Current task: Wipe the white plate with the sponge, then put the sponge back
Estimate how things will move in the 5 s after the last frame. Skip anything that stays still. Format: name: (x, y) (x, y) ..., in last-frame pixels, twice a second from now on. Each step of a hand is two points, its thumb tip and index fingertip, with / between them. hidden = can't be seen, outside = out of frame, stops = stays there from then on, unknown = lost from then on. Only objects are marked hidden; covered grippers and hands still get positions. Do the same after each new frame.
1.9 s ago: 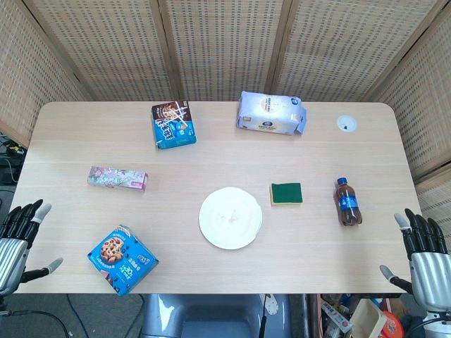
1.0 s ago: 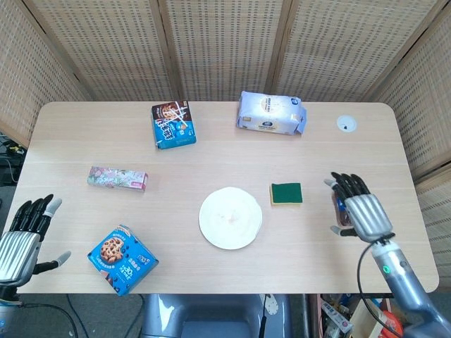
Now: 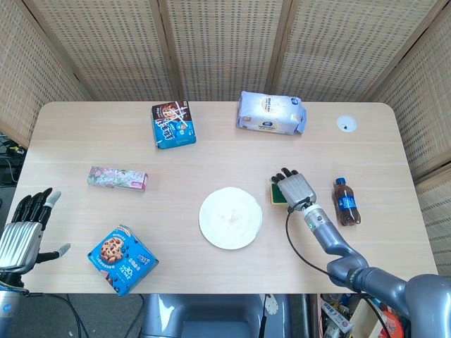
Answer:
green and yellow sponge: (286, 194) (290, 196) (276, 193) (247, 196) (224, 211) (224, 215) (229, 212) (233, 211) (236, 206) (241, 208) (240, 209)
right robot hand: (288, 207)/(271, 180) (290, 208)/(276, 183) (277, 203)/(260, 181) (246, 208)/(227, 191) (220, 224)/(200, 211) (221, 226)/(199, 219) (225, 223)/(206, 212) (230, 222)/(211, 210) (232, 216)/(213, 204) (236, 219)/(218, 206) (236, 220)/(217, 206)

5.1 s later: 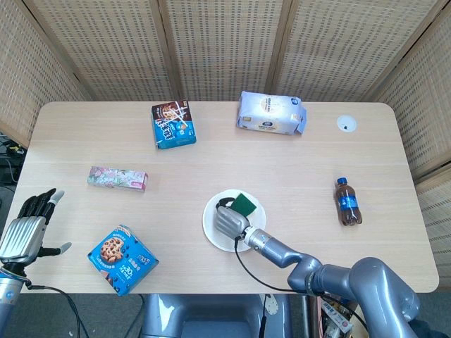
green and yellow sponge: (240, 209) (235, 204) (222, 227) (218, 222) (223, 222) (221, 221) (216, 211) (220, 218) (222, 217) (230, 217) (229, 220)
right robot hand: (235, 220)/(216, 206) (230, 215)/(209, 206) (225, 239)/(207, 217) (220, 234)/(204, 213) (225, 233)/(210, 213) (224, 232)/(209, 211) (218, 222)/(205, 200) (222, 229)/(210, 207) (224, 227)/(212, 206) (231, 227)/(220, 206) (231, 229)/(220, 208)

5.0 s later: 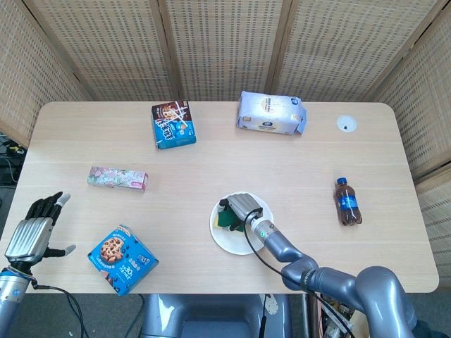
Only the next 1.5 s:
green and yellow sponge: (229, 220) (226, 209) (260, 190) (274, 185)
right robot hand: (231, 229)/(220, 208) (228, 221)/(216, 199) (261, 200)/(250, 178) (272, 193)/(260, 160)

